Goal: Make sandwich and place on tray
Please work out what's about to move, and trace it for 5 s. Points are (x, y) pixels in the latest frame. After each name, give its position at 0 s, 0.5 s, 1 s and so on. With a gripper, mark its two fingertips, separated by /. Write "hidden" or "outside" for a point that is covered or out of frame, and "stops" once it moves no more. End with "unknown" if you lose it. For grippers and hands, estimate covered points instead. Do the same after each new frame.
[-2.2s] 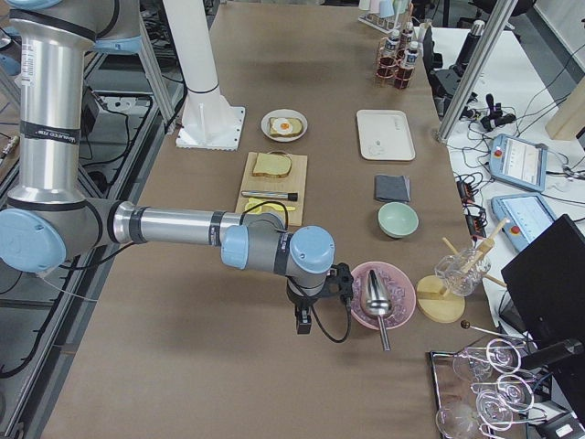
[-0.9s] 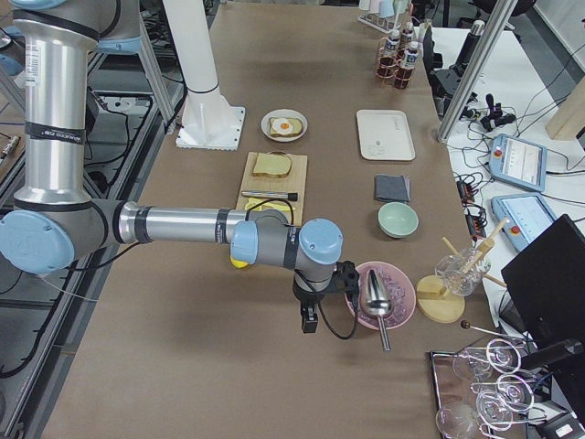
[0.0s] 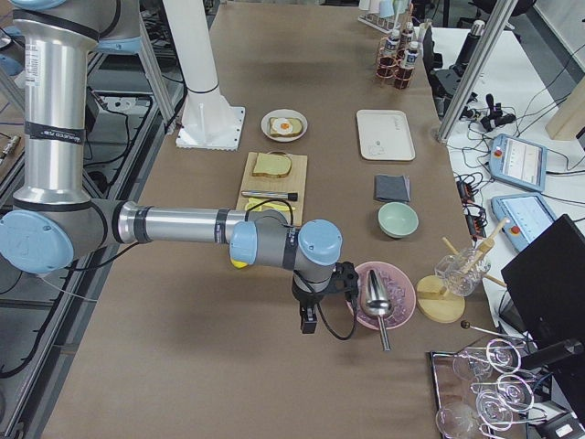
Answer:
robot's left gripper: outside outside outside outside (357, 5)/(350, 12) (347, 36)/(342, 43) (334, 60)/(330, 65) (322, 78)/(318, 83) (319, 82)/(315, 88) stops
robot's right gripper: (302, 294)/(305, 327) (302, 293)/(305, 326) (316, 273)/(322, 305) (325, 251)/(334, 282) (333, 232)/(342, 262) (340, 215)/(345, 242) (326, 188)/(325, 212) (294, 172)/(291, 194) (278, 172)/(273, 190) (273, 169)/(269, 184) (273, 167)/(269, 179)

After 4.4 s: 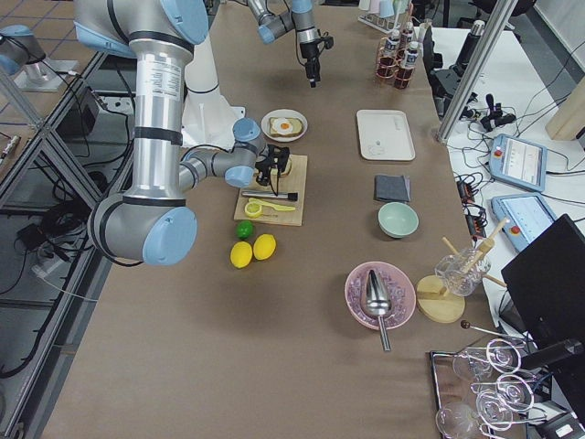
plain bread slice: (271, 166) (273, 165) (276, 159) (281, 148) (285, 137) (285, 130) (285, 123) stops
robot's right gripper: (273, 169)/(269, 184) (273, 167)/(269, 180) (273, 171)/(272, 172) (277, 162)/(277, 164) (284, 142)/(284, 143) (288, 123)/(287, 124) (288, 121)/(288, 122) (284, 123)/(284, 124) (282, 126)/(282, 127) (290, 121)/(290, 135) (314, 132)/(313, 150)

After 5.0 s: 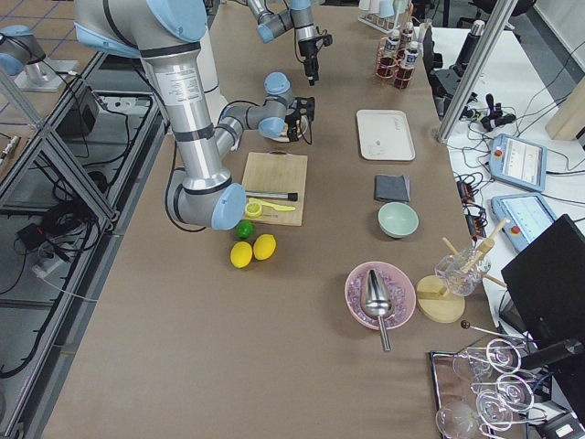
plain bread slice: (283, 120) (283, 120) (283, 120) (283, 120) (283, 120) (283, 120) (283, 120) (283, 120) (285, 120) (291, 119) (323, 113)
round white plate: (284, 125) (284, 125) (284, 125) (284, 125) (284, 125) (284, 125) (284, 125) (284, 125) (286, 125) (293, 124) (325, 118)
bread slice with fried egg: (285, 126) (285, 126) (285, 126) (285, 126) (285, 126) (285, 126) (285, 126) (285, 126) (287, 126) (294, 125) (325, 120)
robot's left gripper: (314, 84)/(310, 88) (309, 87)/(305, 92) (306, 90)/(302, 95) (300, 97)/(295, 102) (292, 103)/(289, 108) (286, 107)/(284, 112) (286, 108)/(285, 113) (285, 112)/(284, 115) (284, 113)/(283, 116) (291, 112)/(291, 112) (313, 104)/(313, 104)
robot's right gripper: (316, 133)/(315, 152) (341, 173)/(343, 193) (326, 240)/(332, 267) (307, 275)/(313, 306) (307, 278)/(314, 309) stops

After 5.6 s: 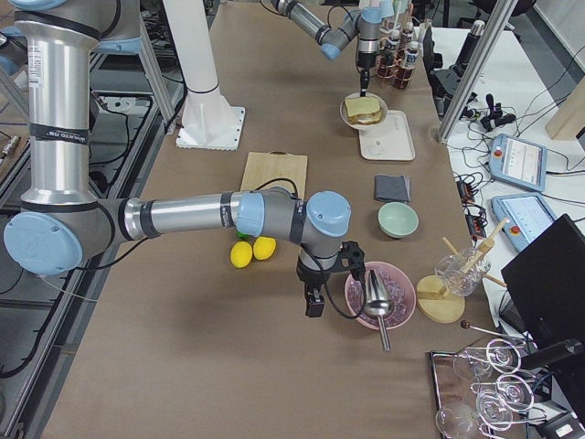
plain bread slice: (362, 106) (378, 114) (383, 122) (382, 125) stops
round white plate: (364, 111) (379, 118) (384, 126) (383, 129) stops
bread slice with fried egg: (365, 112) (380, 120) (385, 128) (384, 131) stops
robot's left gripper: (359, 98)/(359, 98) (380, 104)/(380, 105) (382, 112)/(382, 112) (383, 110)/(383, 114) (376, 96)/(376, 103) (354, 75)/(353, 80) (339, 44)/(336, 49) (337, 14)/(331, 19) outside outside outside
robot's right gripper: (304, 281)/(310, 313) (304, 281)/(310, 313) (303, 285)/(308, 317) (301, 288)/(305, 321) (296, 294)/(299, 327) (293, 299)/(297, 332) (292, 300)/(296, 334) (291, 302)/(294, 335) stops

